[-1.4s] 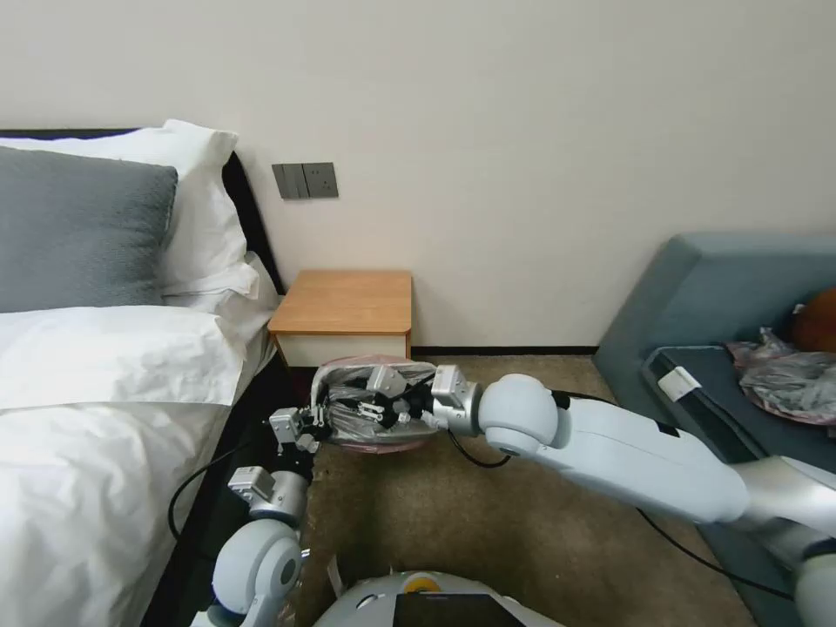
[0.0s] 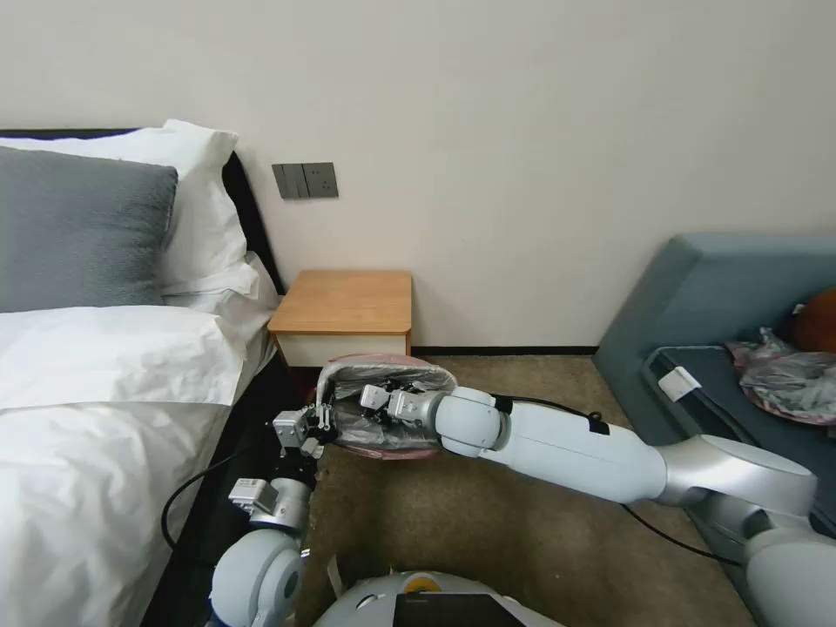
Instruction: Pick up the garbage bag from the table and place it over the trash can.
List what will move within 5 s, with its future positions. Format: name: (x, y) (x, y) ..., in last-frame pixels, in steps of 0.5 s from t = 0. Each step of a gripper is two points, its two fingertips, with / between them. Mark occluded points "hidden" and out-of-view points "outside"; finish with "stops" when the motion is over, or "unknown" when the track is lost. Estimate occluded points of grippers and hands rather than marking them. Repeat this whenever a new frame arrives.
trash can with plastic liner: (385, 406) (388, 408) (389, 410) (381, 411) (374, 413) (376, 434) (388, 459) (402, 472) (402, 475) stops
robot's left gripper: (329, 381)/(331, 381) (332, 379)/(334, 379) (333, 379)/(336, 379) (328, 380)/(331, 380) (319, 388)/(321, 387) (308, 417)/(310, 416) (335, 440)/(337, 439) (356, 455)/(358, 454) (359, 461)/(361, 460) (345, 465)/(370, 459) (319, 456)/(361, 446)
robot's right gripper: (359, 398)/(359, 398) (363, 399)/(363, 399) (366, 396)/(366, 397) (361, 401)/(361, 401) (359, 395)/(359, 396) (418, 367)/(402, 382) (497, 376)/(451, 393) (533, 385)/(479, 397) (530, 387)/(476, 399) (534, 385)/(480, 396) (536, 391)/(482, 399)

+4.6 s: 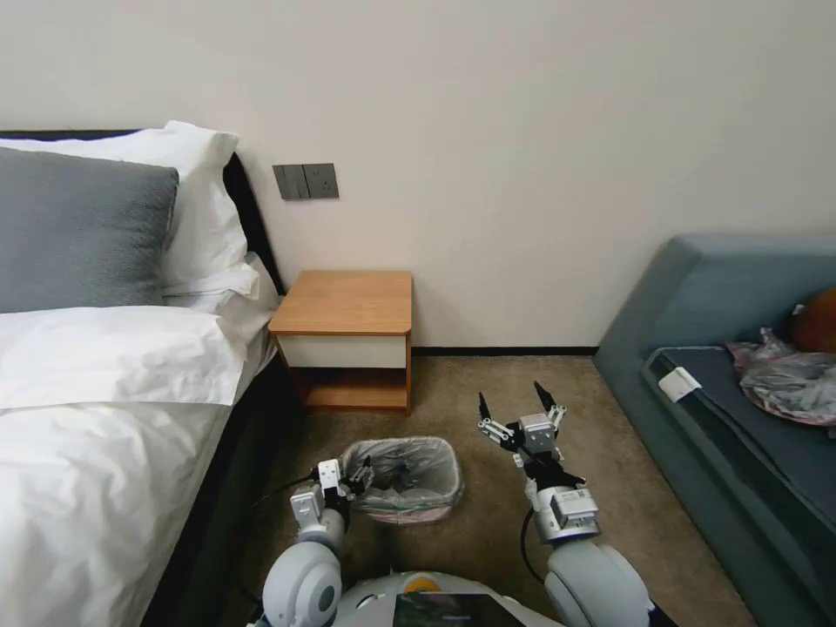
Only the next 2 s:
robot's left gripper: (340, 464)/(369, 457) (306, 443)/(350, 435) (274, 402)/(326, 400) (234, 403)/(291, 398) (236, 403)/(292, 398)
robot's right gripper: (534, 385)/(480, 395) (538, 394)/(485, 400) (566, 412)/(514, 415) (584, 425)/(528, 423) (583, 425)/(528, 422)

